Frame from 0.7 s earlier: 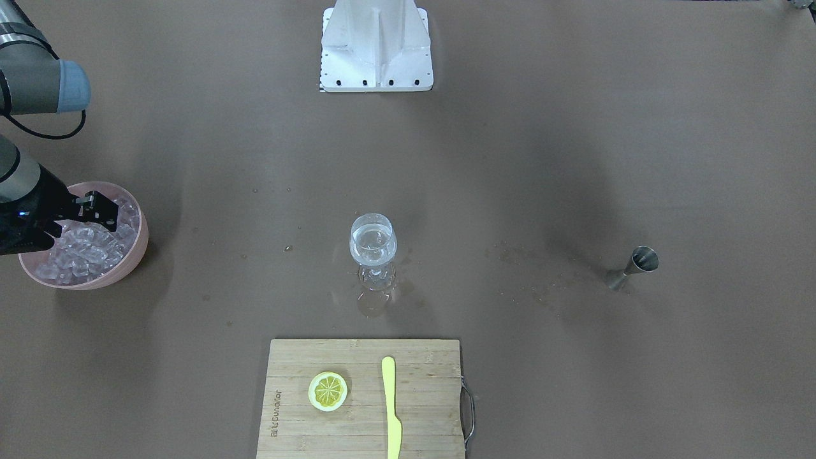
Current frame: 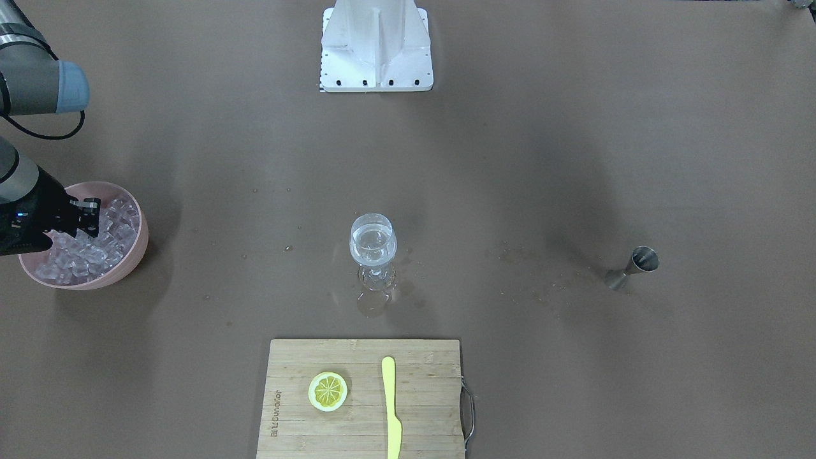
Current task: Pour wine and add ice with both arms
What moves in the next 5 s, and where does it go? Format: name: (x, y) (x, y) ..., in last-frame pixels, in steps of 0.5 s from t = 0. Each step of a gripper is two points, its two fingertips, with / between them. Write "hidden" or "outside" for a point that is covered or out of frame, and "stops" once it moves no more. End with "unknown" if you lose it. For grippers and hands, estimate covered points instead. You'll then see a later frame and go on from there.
clear ice cube: (85, 237) (147, 226) (209, 216) (267, 209) (317, 213) (366, 217) (375, 225) (374, 233) (372, 241) stops
robot's right gripper: (101, 230)/(87, 231) (93, 218)/(79, 220) (170, 204)/(155, 206) (297, 203)/(284, 206) (369, 207)/(356, 211) (388, 213)/(373, 216) (396, 210)/(364, 219) (345, 213)/(291, 229) (159, 243)/(107, 257) outside outside

